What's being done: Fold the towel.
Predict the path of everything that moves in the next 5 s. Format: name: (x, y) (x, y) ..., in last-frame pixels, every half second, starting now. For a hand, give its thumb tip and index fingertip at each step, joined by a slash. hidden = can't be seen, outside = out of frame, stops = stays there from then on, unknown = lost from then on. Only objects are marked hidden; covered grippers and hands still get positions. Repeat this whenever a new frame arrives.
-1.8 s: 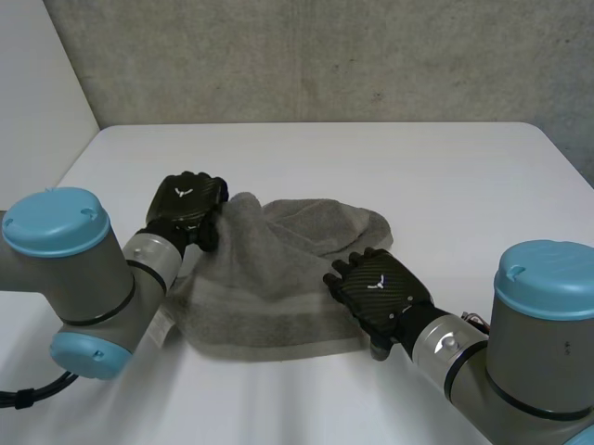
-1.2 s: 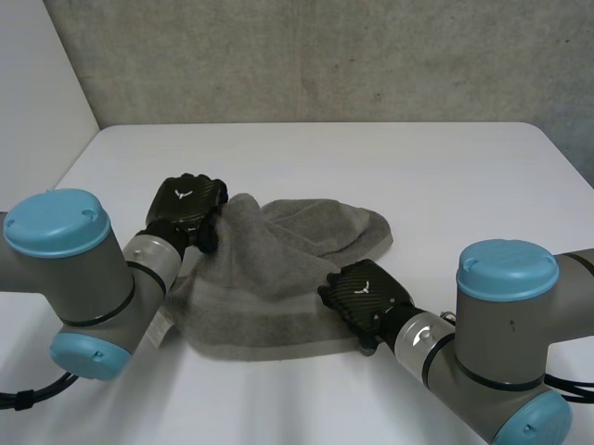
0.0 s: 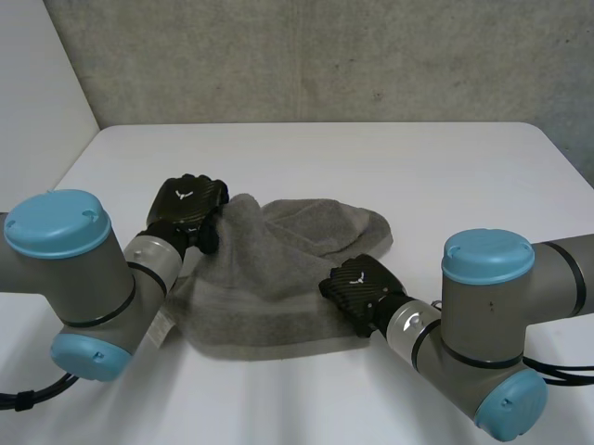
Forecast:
gray towel: (280, 276) (280, 276) (280, 276) (280, 276) (279, 275) (275, 268) (272, 226) (303, 236) (295, 214) (276, 188) (319, 251)
left hand: (217, 230)/(224, 209) (217, 230)/(224, 209) (217, 230)/(224, 209) (218, 230)/(224, 209) (218, 231)/(225, 209) (219, 229)/(225, 208) (200, 171)/(202, 142) (232, 184)/(236, 154) (240, 170)/(242, 139) (242, 149)/(239, 117) (343, 273)/(349, 198)
right hand: (357, 331)/(326, 295) (368, 356)/(327, 303) (364, 349)/(325, 300) (357, 336)/(323, 296) (351, 320)/(323, 287) (351, 290)/(326, 261) (376, 205)/(358, 176) (414, 177)/(401, 152) (406, 162)/(395, 139) (380, 145)/(368, 122) (434, 195)/(418, 148)

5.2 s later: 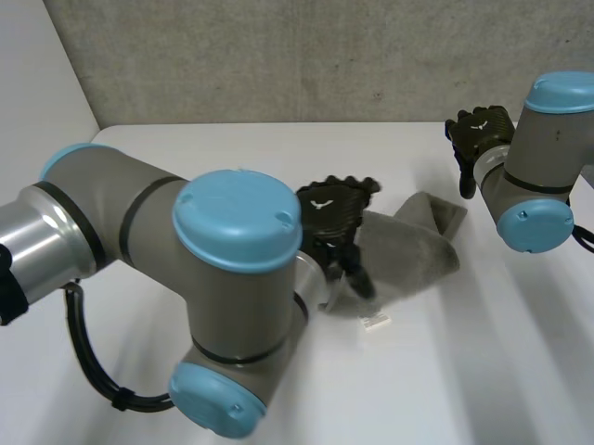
gray towel: (325, 246) (325, 246) (325, 245) (325, 244) (325, 241) (326, 240) (327, 238) (320, 232) (311, 224) (282, 124) (291, 148)
left hand: (370, 296)/(379, 187) (238, 250)/(239, 165) (246, 265)/(262, 200) (263, 284)/(280, 226) (267, 295)/(285, 242) (270, 285)/(285, 245) (272, 275)/(286, 248) (249, 226)/(261, 204) (219, 168)/(231, 148) (198, 84)/(207, 61) (195, 168)/(210, 142)
right hand: (467, 196)/(449, 133) (435, 248)/(405, 178) (360, 314)/(319, 267) (370, 300)/(345, 273) (419, 285)/(395, 254) (424, 283)/(401, 252) (429, 280)/(406, 250) (428, 247)/(405, 223) (426, 206)/(404, 189) (414, 129)/(390, 100) (416, 188)/(391, 162)

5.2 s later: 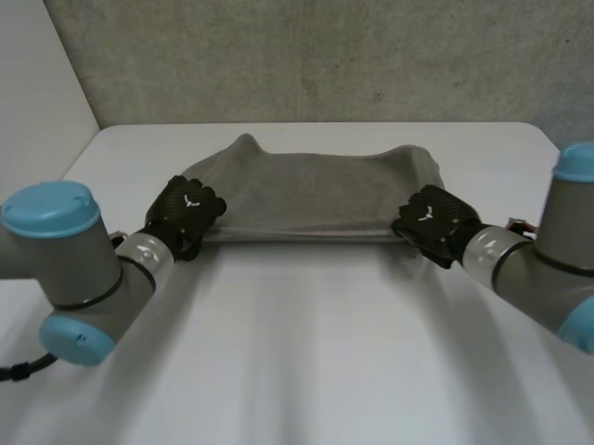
gray towel: (306, 197) (306, 215) (308, 218) (308, 218) (309, 217) (319, 210) (324, 199) (315, 167) (303, 122) (296, 121) (303, 183)
left hand: (198, 248)/(217, 222) (200, 266)/(223, 236) (199, 267)/(222, 236) (197, 268)/(219, 238) (195, 272)/(215, 242) (185, 268)/(196, 237) (147, 225)/(155, 195) outside outside outside (126, 169)/(132, 144)
right hand: (421, 249)/(397, 231) (460, 278)/(410, 215) (437, 291)/(407, 220) (432, 305)/(410, 246) (458, 270)/(443, 234) (496, 243)/(483, 212) (521, 218)/(509, 187) outside outside outside (485, 178)/(466, 154)

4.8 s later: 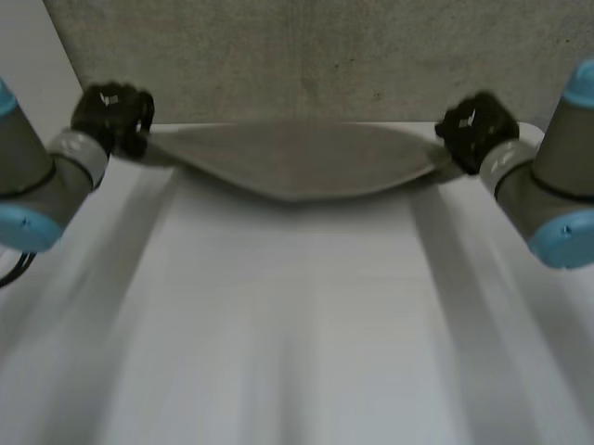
gray towel: (297, 159) (312, 219) (316, 232) (317, 233) (317, 234) (315, 233) (349, 238) (375, 244) (349, 246) (327, 246) (312, 243)
left hand: (141, 148)/(147, 123) (103, 201)/(111, 176) (122, 212)/(135, 170) (156, 214)/(173, 150) (164, 211)/(179, 128) (169, 232)/(176, 140) (170, 242)/(174, 145) (171, 244)/(175, 146) (172, 248)/(177, 151) stops
right hand: (459, 162)/(443, 139) (525, 202)/(501, 177) (517, 208)/(492, 171) (490, 206)/(468, 154) (493, 224)/(469, 164) (485, 251)/(468, 217) (508, 202)/(495, 173) (510, 170)/(497, 138) (450, 244)/(433, 215) (374, 287)/(354, 261) (272, 284)/(253, 261)

